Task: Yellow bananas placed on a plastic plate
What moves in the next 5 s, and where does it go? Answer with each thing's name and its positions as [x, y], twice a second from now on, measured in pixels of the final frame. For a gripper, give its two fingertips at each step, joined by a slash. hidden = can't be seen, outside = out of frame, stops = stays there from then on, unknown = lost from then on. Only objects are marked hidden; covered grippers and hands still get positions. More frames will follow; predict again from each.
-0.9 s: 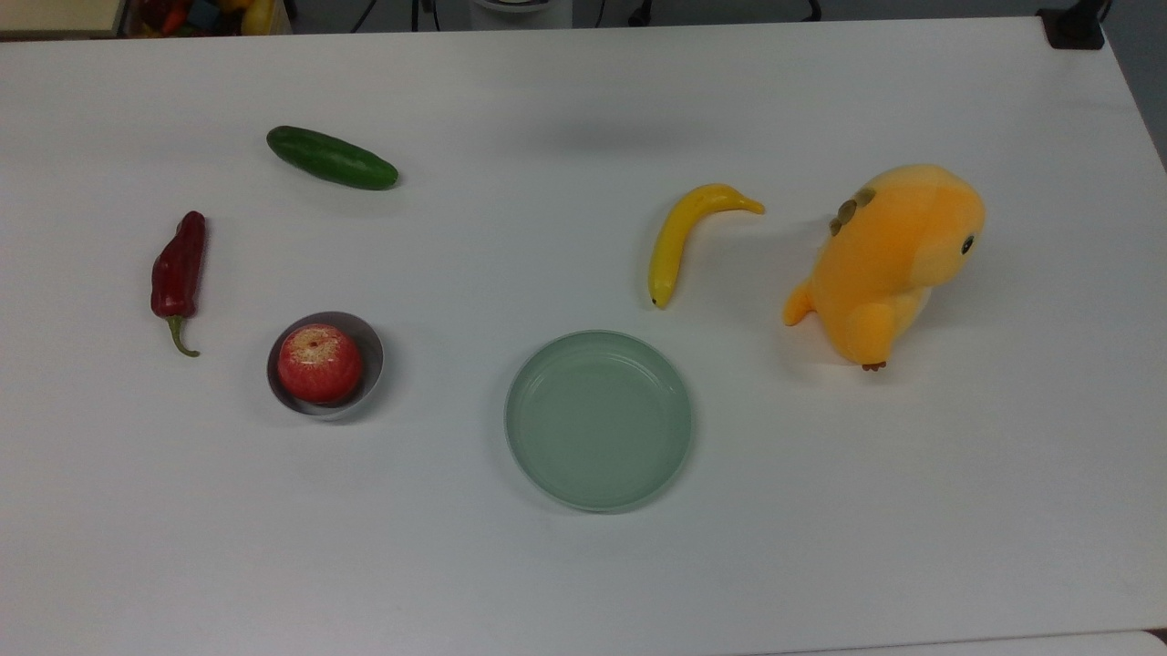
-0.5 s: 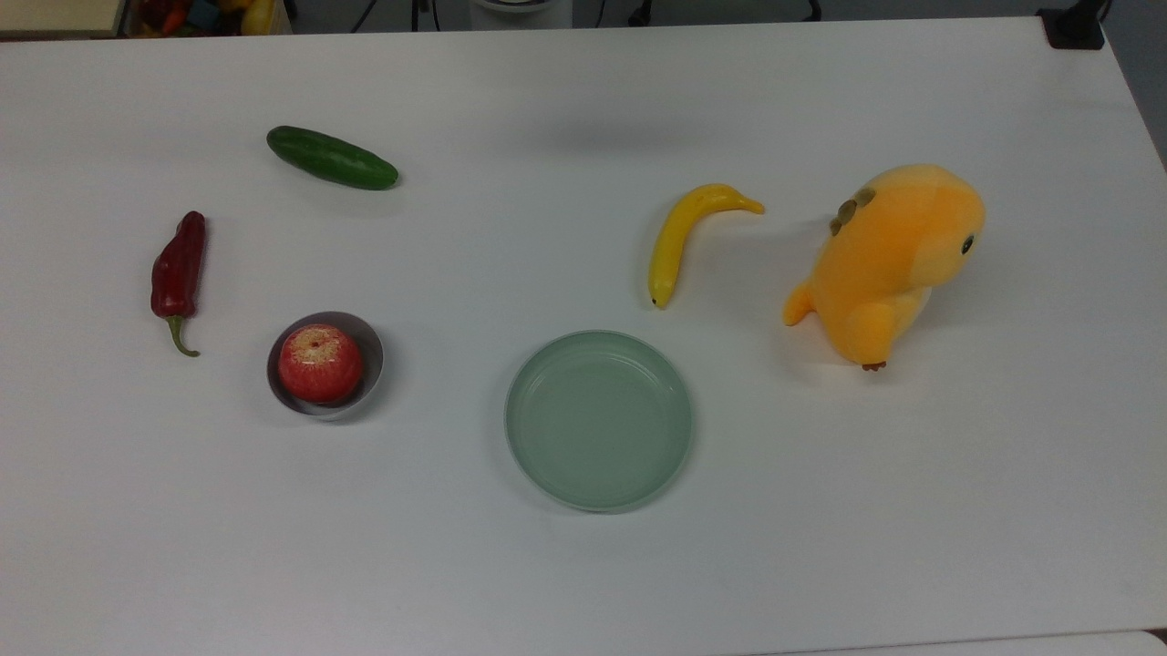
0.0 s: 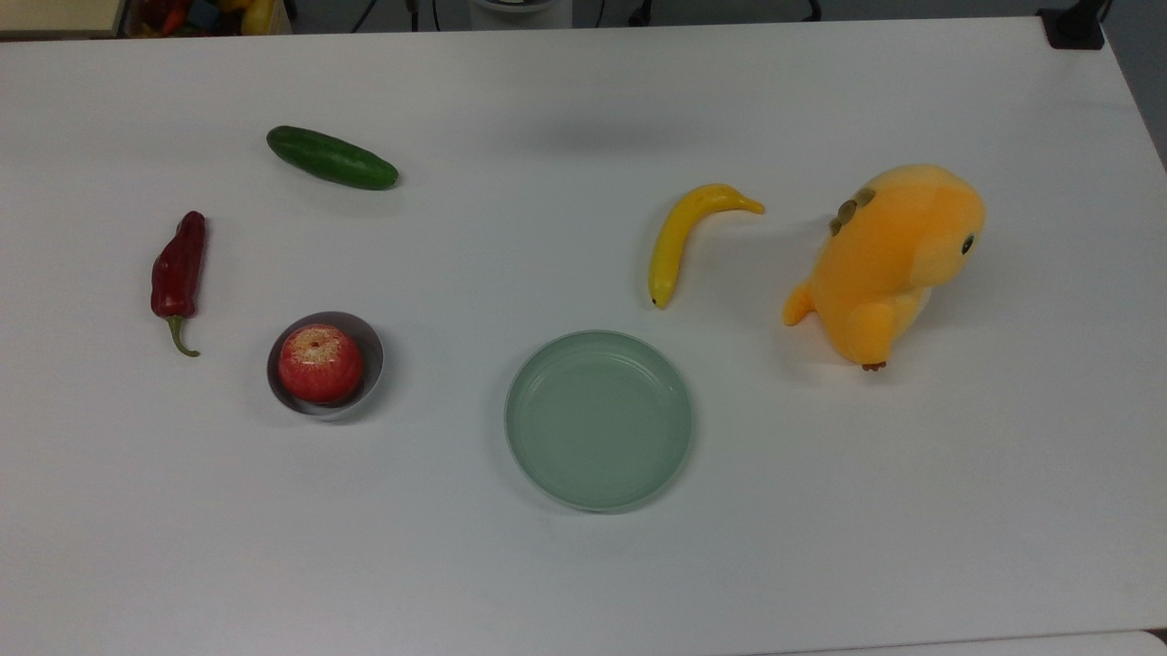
yellow banana: [691, 228] [691, 228] [691, 228] [691, 228] [691, 228] [691, 228] [689, 219] [671, 231] [639, 279] [616, 350] [598, 403]
gripper: [416, 4]/outside [450, 29]/[550, 19] [565, 71]/[655, 75] [625, 131]/[705, 142] [642, 190]/[717, 207] [637, 221]/[705, 237] [661, 232]/[688, 236] [651, 239]/[676, 242] [602, 283]/[630, 286] [583, 366]/[612, 370] [561, 419]/[589, 423]

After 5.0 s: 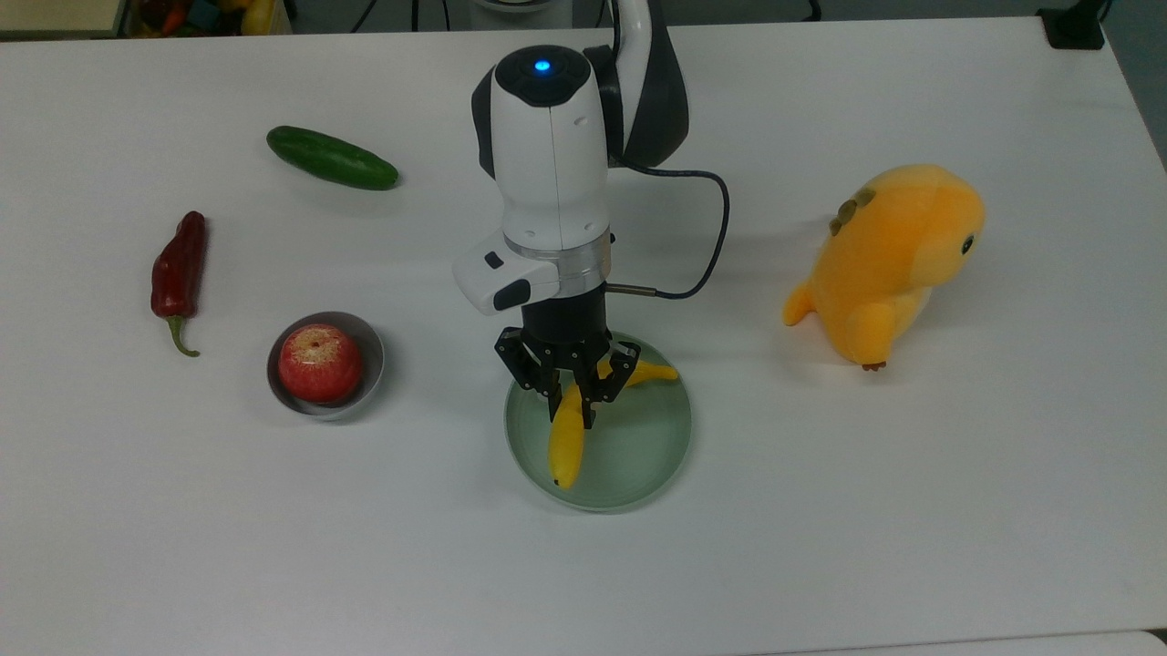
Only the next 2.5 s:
gripper: [561, 419]/[589, 423] [554, 420]/[597, 425] [535, 411]/[613, 420] [501, 233]/[594, 248] outside/[571, 10] outside

